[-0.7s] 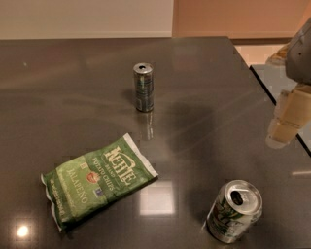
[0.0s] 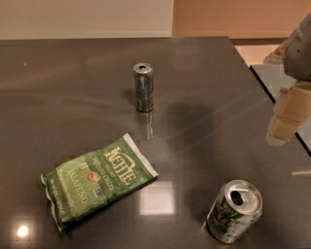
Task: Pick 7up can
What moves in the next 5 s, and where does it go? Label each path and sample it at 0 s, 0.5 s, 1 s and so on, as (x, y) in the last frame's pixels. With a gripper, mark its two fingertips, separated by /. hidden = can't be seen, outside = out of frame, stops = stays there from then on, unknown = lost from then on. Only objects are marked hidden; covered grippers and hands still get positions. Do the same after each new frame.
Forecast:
green and silver 7up can: (235, 211) (235, 211) (235, 211) (235, 211) (235, 211) (235, 211) (235, 211) (234, 215) (233, 213) (234, 196) (235, 165)
robot gripper: (264, 61)/(273, 143) (269, 72)/(287, 157) (274, 83)/(302, 171) (272, 101)/(309, 195) (257, 128)/(309, 232) (237, 148)/(294, 245) (222, 162)/(275, 247) (214, 179)/(243, 247) (214, 184)/(226, 238) (215, 170)/(227, 216) (215, 138)/(226, 182)

